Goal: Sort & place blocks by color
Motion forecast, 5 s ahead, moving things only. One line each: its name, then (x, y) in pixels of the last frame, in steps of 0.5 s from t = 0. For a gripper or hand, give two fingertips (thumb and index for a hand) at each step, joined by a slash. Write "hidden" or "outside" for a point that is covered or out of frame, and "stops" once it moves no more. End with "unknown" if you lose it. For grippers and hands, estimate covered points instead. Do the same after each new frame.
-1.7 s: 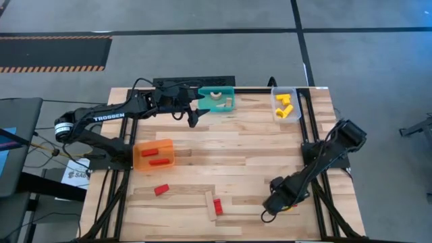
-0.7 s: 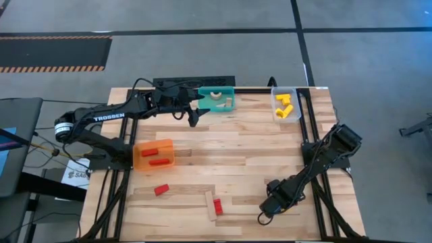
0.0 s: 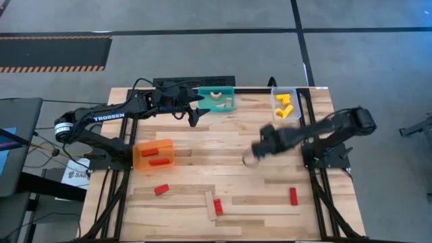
red rectangular block: (294, 196) (294, 196) (294, 196) (294, 196) (294, 196) (293, 197) (293, 197) hidden (227, 154) (196, 149) (173, 148)
robot's left gripper: (204, 98)/(209, 110) (202, 102)/(208, 111) (200, 103)/(207, 112) (200, 104)/(207, 114) (201, 105)/(206, 117) (202, 101)/(207, 112) (201, 100)/(206, 111) (197, 100)/(202, 111) (182, 98)/(189, 108) (175, 98)/(182, 107) (172, 99)/(179, 108)
robot's right gripper: (269, 144)/(273, 142) (278, 101)/(282, 100) (275, 105)/(285, 102) (275, 117)/(286, 112) (281, 178)/(294, 174) (287, 198)/(300, 195) (287, 198)/(296, 195) (259, 176)/(260, 174) (223, 155)/(223, 152) (192, 154)/(191, 151) (165, 149)/(164, 146)

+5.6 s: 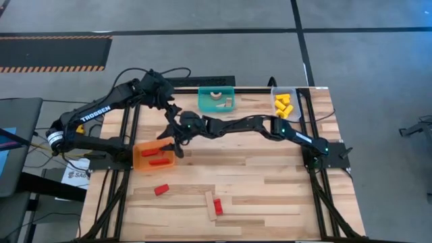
long wooden plank block: (211, 206) (211, 206) (211, 206) (211, 206) (211, 206) (211, 206) (211, 206) (210, 202) (209, 181) (212, 147) (216, 114)
red arch block: (218, 207) (218, 207) (218, 207) (218, 207) (218, 207) (218, 207) (218, 207) (220, 205) (230, 200) stops
robot's left gripper: (174, 100)/(181, 109) (178, 99)/(183, 109) (185, 128)/(185, 140) (180, 163)/(175, 177) (204, 193)/(194, 206) (214, 194)/(203, 204) (217, 193)/(205, 201) (212, 195)/(205, 200) (205, 172)/(202, 175) (205, 93)/(206, 97) (210, 92)/(211, 98)
robot's right gripper: (158, 149)/(157, 139) (189, 150)/(189, 139) (233, 170)/(232, 158) (249, 180)/(250, 168) (268, 191)/(267, 177) (273, 195)/(273, 182) (269, 195)/(270, 182) (268, 194)/(269, 180) (269, 191)/(270, 177) (266, 188)/(268, 175) (262, 186)/(266, 174)

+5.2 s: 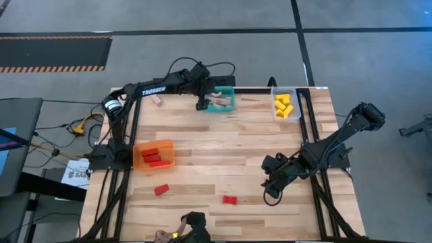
short wooden block: (156, 100) (156, 100) (156, 100) (156, 100) (156, 99) (167, 99) (186, 98) (205, 97) (206, 100) stops
human hand: (171, 236)/(185, 219) outside (148, 230)/(160, 232) (147, 228)/(160, 230) (148, 228)/(159, 230) outside outside outside outside outside outside
robot's left gripper: (210, 88)/(210, 100) (163, 84)/(175, 88) (151, 96)/(164, 96) (153, 105)/(163, 98) (154, 105)/(164, 99) (159, 102)/(163, 100) (178, 88)/(181, 88) (207, 94)/(210, 94) (203, 94)/(212, 96) (195, 95)/(201, 106) (173, 157)/(172, 172)
robot's right gripper: (262, 186)/(266, 174) (263, 187)/(269, 176) (264, 186)/(270, 174) (265, 184)/(270, 172) (266, 184)/(272, 172) (266, 184)/(271, 172) (263, 180)/(268, 167) (258, 180)/(263, 168) (255, 181)/(260, 170) (255, 181)/(260, 170) (252, 174)/(256, 161)

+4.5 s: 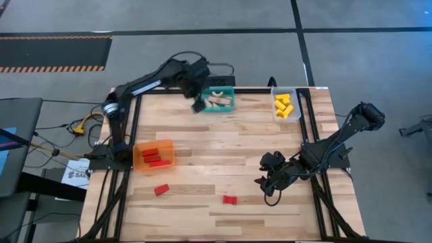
short red block: (161, 190) (161, 190) (161, 190) hidden hidden (158, 144) hidden (166, 150) stops
robot's left gripper: (195, 95)/(201, 106) (173, 157)/(172, 172) (160, 181)/(163, 194) (160, 186)/(163, 199) (160, 193)/(161, 197) (157, 146)/(161, 150) (155, 152)/(157, 156) (158, 146)/(161, 160) (190, 149)/(192, 165) (226, 186)/(224, 204) (229, 191)/(229, 207)
robot's right gripper: (255, 181)/(260, 170) (252, 174)/(256, 161) (249, 173)/(252, 160) (249, 174)/(252, 161) (250, 176)/(253, 163) (247, 177)/(250, 164) (245, 175)/(248, 162) (243, 175)/(246, 162) (250, 186)/(252, 173) (264, 197)/(263, 183) (271, 200)/(270, 185)

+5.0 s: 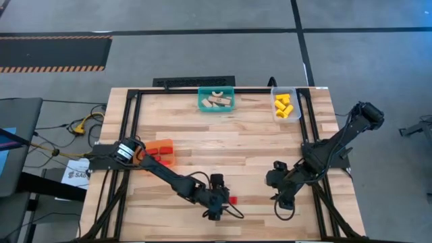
red arch block: (230, 200) (230, 200) (219, 180) (181, 159) (160, 155) (164, 157) stops
robot's left gripper: (229, 191)/(229, 207) (228, 196)/(227, 207) (226, 189)/(226, 194) (171, 148)/(172, 153) (157, 155)/(159, 159) (152, 153)/(156, 163) (173, 120)/(177, 133) (159, 109)/(160, 111) (155, 116)/(155, 116) (157, 120)/(157, 120) (165, 127)/(165, 127)
robot's right gripper: (271, 200)/(270, 185) (270, 199)/(269, 185) (270, 199)/(269, 184) (255, 188)/(257, 175) (239, 173)/(243, 162) (237, 170)/(241, 159) (246, 154)/(249, 143) (266, 141)/(267, 129) (273, 134)/(272, 132) (273, 134)/(273, 134) (272, 138)/(272, 138)

